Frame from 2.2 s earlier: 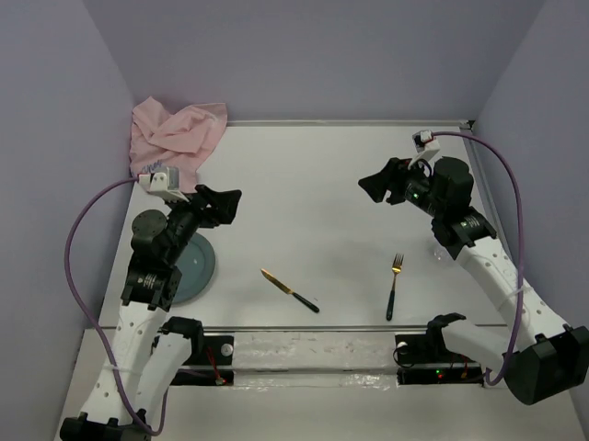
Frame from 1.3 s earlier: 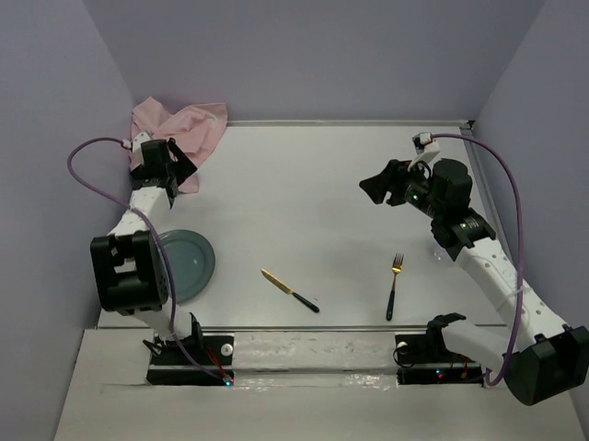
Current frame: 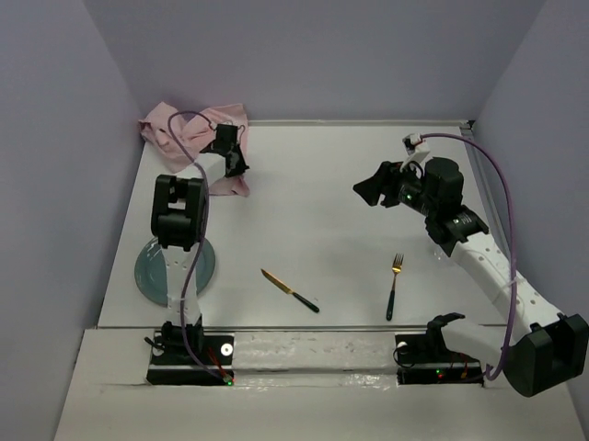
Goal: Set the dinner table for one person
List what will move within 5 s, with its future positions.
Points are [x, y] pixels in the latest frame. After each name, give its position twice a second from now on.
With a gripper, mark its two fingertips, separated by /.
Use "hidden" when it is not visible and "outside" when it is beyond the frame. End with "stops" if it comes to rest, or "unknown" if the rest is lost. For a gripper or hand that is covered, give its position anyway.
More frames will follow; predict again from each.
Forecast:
pink cloth placemat: [203, 145] [293, 186] [319, 202] [319, 202] [319, 202] [318, 202] [314, 201] stops
robot's left gripper: [242, 170]/[242, 170] [320, 209]/[340, 205] [232, 173]/[247, 156] [228, 184]/[238, 168] [232, 170]/[238, 160] [235, 161]/[235, 161] [227, 152]/[230, 149] [223, 160]/[228, 152] [219, 173]/[224, 164] [223, 166]/[226, 160] [225, 159]/[225, 159]
robot's right gripper: [353, 186]/[367, 183] [362, 182]/[378, 179] [364, 184]/[371, 183] [361, 187]/[367, 186] [356, 191]/[363, 190] [352, 194]/[362, 193] [344, 173]/[367, 174] [345, 164]/[367, 165] [344, 165]/[364, 165] [341, 168]/[360, 169] [355, 152]/[377, 155]

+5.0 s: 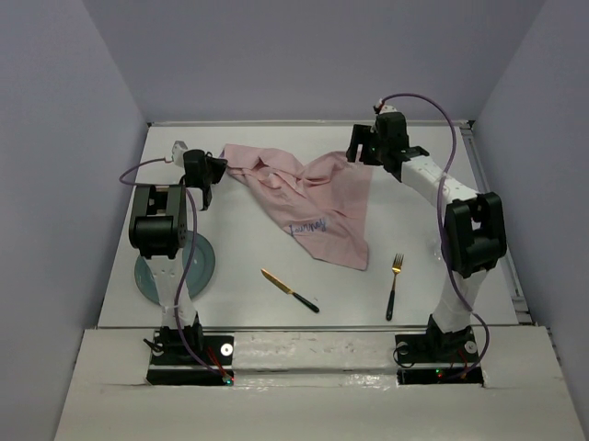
pink cloth placemat: [312, 200] [312, 200] [312, 200] [312, 200] [311, 179] [308, 153] [304, 163] [300, 152] [301, 121] [308, 171] [310, 180]
robot's left gripper: [225, 159]/[225, 159] [224, 156]/[224, 156] [224, 154]/[224, 154] [224, 154]/[224, 154] [210, 128]/[210, 128] [168, 90]/[168, 90] [167, 92]/[167, 92] [189, 72]/[189, 72] [204, 148]/[204, 148] [217, 204]/[217, 204] [213, 212]/[213, 212]
robot's right gripper: [349, 153]/[371, 155] [363, 150]/[383, 156] [357, 152]/[371, 157] [359, 150]/[360, 150] [378, 137]/[378, 137] [444, 83]/[444, 83] [441, 84]/[441, 84] [413, 70]/[413, 70] [404, 133]/[404, 133] [399, 196]/[399, 196] [404, 208]/[404, 208]

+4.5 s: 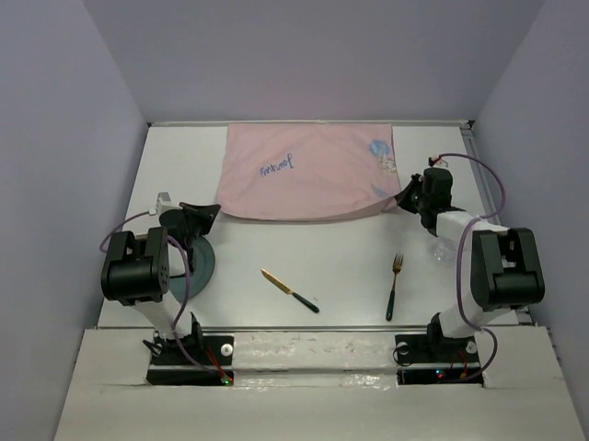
pink cloth placemat: [308, 171] [310, 180] [311, 189] stops
robot's left gripper: [217, 204]/[217, 204] [213, 212]/[213, 212] [214, 223]/[214, 223] [207, 221]/[213, 214] [207, 207]/[212, 203] [210, 212]/[215, 208] [212, 211]/[218, 207] [199, 181]/[209, 179] [192, 176]/[213, 177] [202, 180]/[225, 186] [204, 183]/[227, 190]
robot's right gripper: [399, 196]/[399, 196] [404, 208]/[404, 208] [404, 218]/[409, 221] [407, 204]/[417, 210] [398, 225]/[398, 225] [402, 233]/[406, 236] [383, 232]/[383, 232] [383, 233]/[388, 235] [293, 229]/[304, 229] [221, 260]/[231, 260] [202, 263]/[211, 264]

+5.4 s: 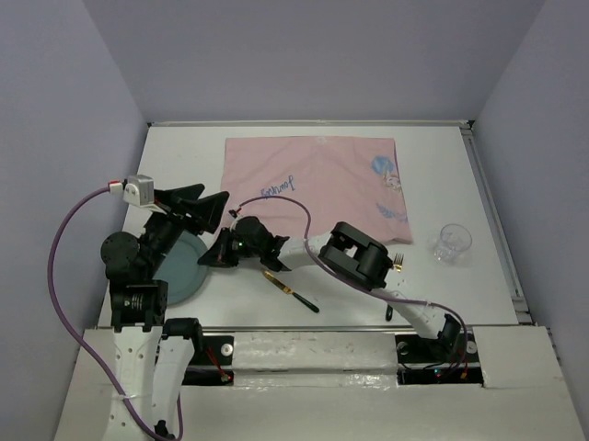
teal plate: [169, 267] [186, 263] [248, 164] [313, 151] [309, 183] [311, 189] stops
robot's left gripper: [204, 183]/[227, 190] [176, 166]/[206, 172] [182, 176]/[211, 180] [206, 203]/[230, 205] [205, 203]/[230, 205] [205, 203]/[230, 205] [206, 200]/[231, 204] [213, 201]/[237, 208] [215, 203]/[239, 212] [216, 204]/[239, 213] [240, 213]/[262, 226]
robot's right gripper: [201, 264]/[201, 264] [216, 259]/[216, 259] [276, 170]/[276, 170] [338, 160]/[338, 160] [333, 189]/[333, 189] [332, 195]/[333, 197] [338, 188]/[353, 201] [404, 180]/[424, 190] [441, 212]/[458, 223] [443, 230]/[446, 231] [445, 227]/[445, 227]

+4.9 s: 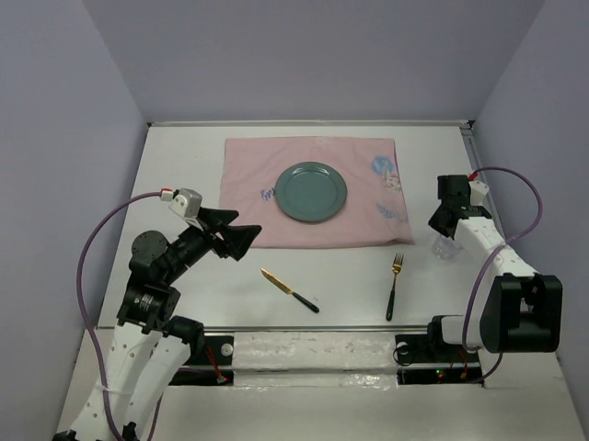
clear drinking glass: [450, 241] [437, 190] [399, 173] [382, 145] stops
gold knife with dark handle: [290, 290] [290, 290] [290, 290] [290, 290] [290, 290] [290, 290] [290, 290] [290, 290] [290, 290] [290, 279] [300, 237]
robot's left gripper: [238, 211]/[260, 224] [252, 218]/[273, 231] [237, 203]/[261, 213] [232, 203]/[258, 210] [232, 202]/[258, 210] [231, 202]/[257, 209] [222, 202]/[249, 208] [215, 202]/[243, 207] stops
robot's right gripper: [444, 227]/[444, 227] [434, 182]/[434, 182] [392, 154]/[392, 154] [374, 133]/[374, 133] [372, 138]/[372, 138] [364, 137]/[380, 135] [302, 189]/[316, 184] [295, 283]/[307, 272] [302, 302]/[310, 294] [303, 299]/[304, 297] [307, 245]/[309, 244]

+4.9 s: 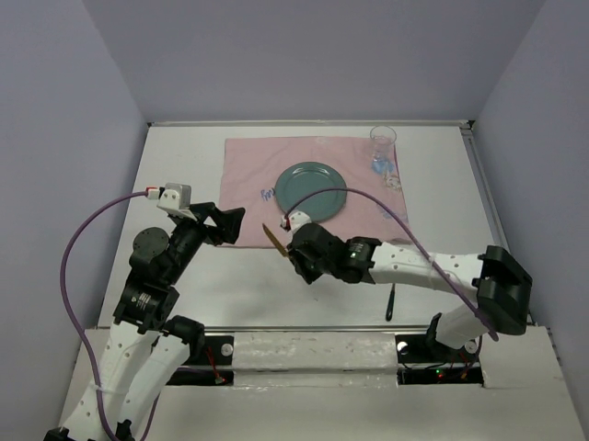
gold knife with dark handle: [285, 253] [356, 176] [370, 186] [364, 190] stops
gold fork with dark handle: [394, 287] [394, 287] [394, 287] [394, 287] [394, 287] [394, 287] [394, 287] [394, 287] [393, 286] [391, 286] [368, 254]
robot's left gripper: [215, 203]/[243, 207] [216, 203]/[244, 207] [220, 203]/[247, 207] [220, 203]/[248, 207] [221, 204]/[248, 207] [221, 204]/[249, 208] [226, 205]/[253, 213] [227, 207]/[254, 217] stops
robot's right gripper: [299, 266]/[300, 265] [358, 194]/[360, 194] [371, 201]/[373, 201] [367, 203]/[368, 203] [366, 201]/[367, 202] [365, 197]/[378, 198] [389, 252]/[402, 258] [391, 284]/[402, 289] [388, 294]/[394, 297] [387, 295]/[388, 296] [376, 275]/[377, 275]

